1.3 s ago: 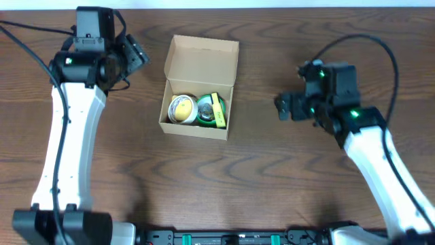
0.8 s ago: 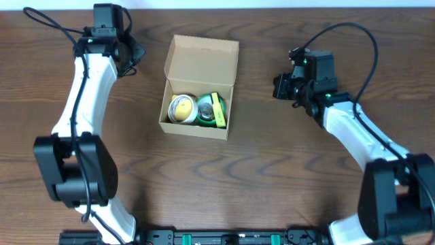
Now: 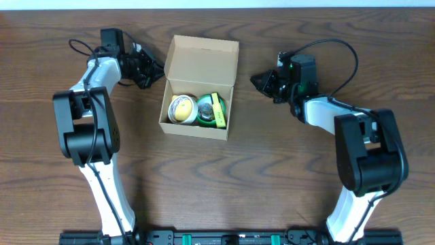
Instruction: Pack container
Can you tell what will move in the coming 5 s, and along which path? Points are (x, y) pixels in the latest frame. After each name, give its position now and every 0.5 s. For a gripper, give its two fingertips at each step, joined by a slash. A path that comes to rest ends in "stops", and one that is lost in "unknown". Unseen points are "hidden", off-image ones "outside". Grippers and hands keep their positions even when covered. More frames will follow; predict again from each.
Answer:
cardboard box with hinged lid: (199, 87) (200, 87) (202, 84) (198, 88) (195, 100) (195, 109) (195, 109) (195, 109) (195, 105) stops
robot's left gripper: (168, 70)/(168, 70) (179, 65)/(179, 65) (181, 62)/(181, 62) (173, 60)/(173, 60) (164, 73)/(164, 73) (148, 87)/(149, 87) (131, 89)/(132, 88) (126, 92)/(128, 92) (109, 101)/(143, 91) (89, 131)/(128, 118) (91, 182)/(129, 168)
robot's right gripper: (251, 78)/(251, 78) (242, 71)/(242, 71) (236, 54)/(236, 54) (224, 53)/(224, 53) (222, 57)/(222, 57) (207, 83)/(207, 83) (193, 119)/(193, 119) (196, 121)/(196, 121) (182, 116)/(210, 97) (267, 122)/(301, 105) (293, 155)/(330, 141)

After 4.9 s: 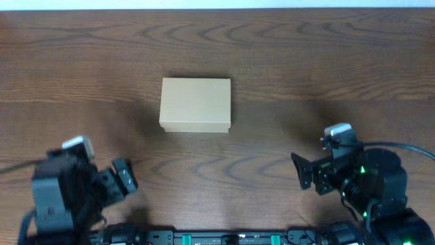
robot's left gripper: (90, 175)/(129, 162) (92, 187)/(127, 168) (75, 179)/(110, 159) (100, 173)/(132, 160) (107, 175)/(139, 167) stops
robot's right gripper: (293, 154)/(329, 141) (293, 155)/(330, 141) (293, 155)/(330, 142) (293, 155)/(330, 142) (293, 155)/(330, 142) (293, 155)/(330, 142) (293, 156)/(330, 143) (302, 162)/(338, 155) (306, 159)/(341, 160) (308, 161)/(343, 163) (308, 161)/(343, 163)

